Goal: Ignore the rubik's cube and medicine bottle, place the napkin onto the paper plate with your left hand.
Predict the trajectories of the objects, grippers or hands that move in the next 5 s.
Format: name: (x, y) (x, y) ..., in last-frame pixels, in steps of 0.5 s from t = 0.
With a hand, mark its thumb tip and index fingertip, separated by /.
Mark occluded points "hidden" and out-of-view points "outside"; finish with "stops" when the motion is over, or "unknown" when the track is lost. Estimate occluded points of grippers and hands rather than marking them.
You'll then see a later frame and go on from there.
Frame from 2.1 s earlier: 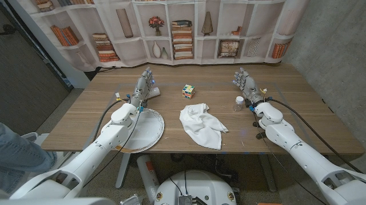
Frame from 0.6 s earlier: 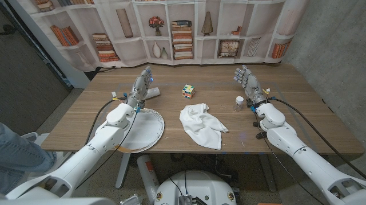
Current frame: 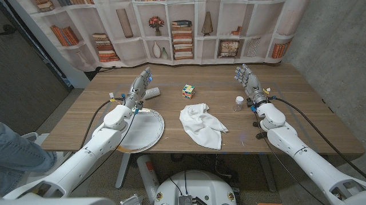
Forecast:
left robot hand: (151, 78)/(149, 68) (153, 76)/(150, 67) (154, 74)/(152, 66) (156, 72)/(154, 65) (160, 73)/(157, 65) (163, 74)/(161, 64) (167, 76)/(165, 65) (172, 79)/(169, 66) (176, 81)/(173, 67) (180, 84)/(177, 69) (183, 87)/(180, 71)

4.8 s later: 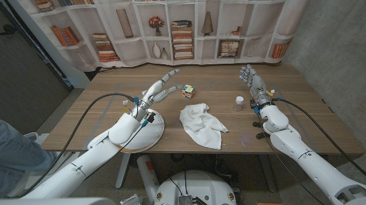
left robot hand: (182, 86)/(179, 70) (184, 88)/(181, 72) (186, 91)/(184, 73) (189, 92)/(186, 75) (190, 94)/(188, 76) (190, 97)/(189, 79) (192, 100)/(192, 81) (196, 104)/(196, 85) (200, 107)/(199, 88) (201, 111)/(201, 92) (202, 114)/(203, 95)

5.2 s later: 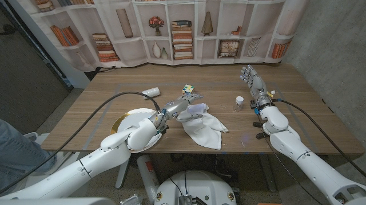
left robot hand: (202, 116)/(203, 96) (202, 119)/(203, 99) (202, 122)/(204, 103) (202, 125)/(205, 106) (202, 127)/(205, 108) (201, 128)/(205, 110) (198, 128)/(204, 113) (196, 126)/(203, 114) (194, 124)/(200, 114) stops

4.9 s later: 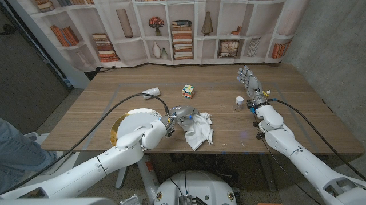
white cloth napkin: (197, 128) (196, 127) (195, 125) (192, 123) (190, 121) (187, 119) (183, 119) (178, 119) (174, 118) (169, 118) (165, 118)
left robot hand: (193, 122)/(198, 114) (192, 121)/(197, 113) (191, 118)/(196, 109) (188, 116)/(194, 107) (185, 114)/(191, 105) (182, 111)/(189, 103) (178, 111)/(185, 102) (173, 111)/(181, 102) (169, 111)/(176, 102) (164, 111)/(172, 102) (159, 111)/(167, 102)

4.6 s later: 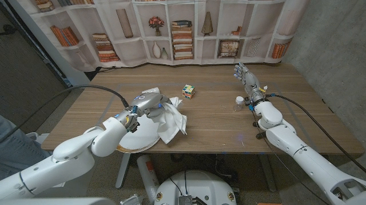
white cloth napkin: (168, 118) (164, 118) (159, 117) (155, 117) (150, 118) (145, 122) (139, 122) (134, 123) stops
left robot hand: (163, 111)/(171, 102) (158, 111)/(166, 102) (154, 111)/(162, 102) (149, 109)/(157, 101) (144, 111)/(152, 103) (139, 114)/(146, 106) (132, 115)/(139, 106) (125, 116)/(133, 107) (122, 117)/(128, 108) stops

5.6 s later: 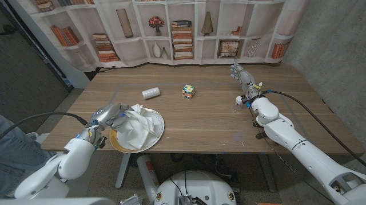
white cloth napkin: (135, 126) (139, 128) stops
left robot hand: (127, 119)/(133, 110) (131, 122)/(137, 114) (132, 127)/(138, 117) (131, 130)/(137, 119) (131, 132)/(137, 119) (131, 131)/(137, 116) (134, 130)/(139, 115) (137, 129)/(140, 114) (136, 127)/(140, 112) (136, 123)/(140, 107) (136, 118)/(140, 103)

